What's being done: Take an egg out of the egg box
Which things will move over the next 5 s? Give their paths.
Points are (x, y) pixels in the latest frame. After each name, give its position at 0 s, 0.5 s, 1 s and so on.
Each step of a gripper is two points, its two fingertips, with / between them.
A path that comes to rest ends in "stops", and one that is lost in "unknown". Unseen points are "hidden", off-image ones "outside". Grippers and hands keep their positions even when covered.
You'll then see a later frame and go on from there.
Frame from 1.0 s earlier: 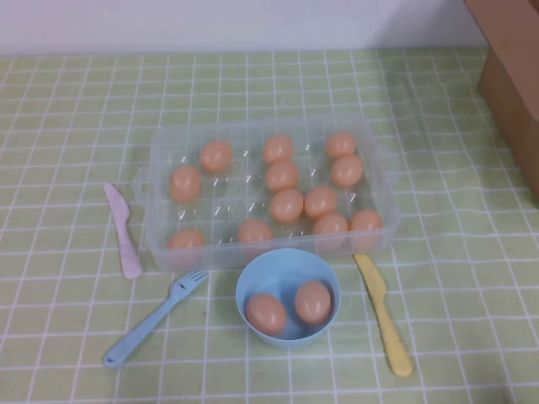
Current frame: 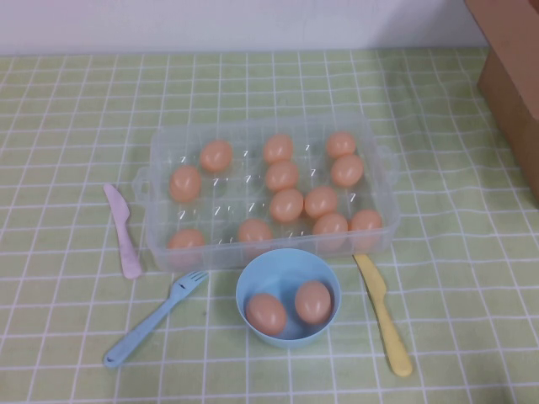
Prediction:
robot's left gripper: outside outside outside outside outside outside outside (76, 210)/(76, 210) (191, 178)/(193, 179) (180, 151)/(212, 168) (165, 172)/(199, 184)

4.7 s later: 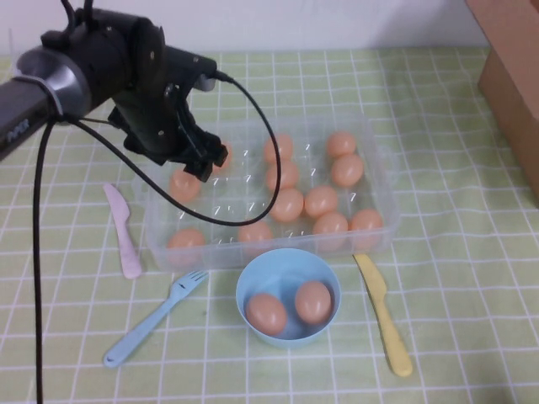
brown egg: (184, 183) (182, 183) (183, 164) (243, 208) (290, 268) (275, 276) (283, 280) stops
robot's left gripper: (169, 161)/(204, 174) (168, 175)/(202, 185) (170, 174)/(191, 182) (249, 174)/(270, 192) (280, 255)/(296, 277) (271, 256)/(287, 279) (267, 242)/(288, 273) (275, 207)/(276, 208) (156, 163)/(156, 163) (128, 204)/(128, 204) (60, 307)/(61, 307)

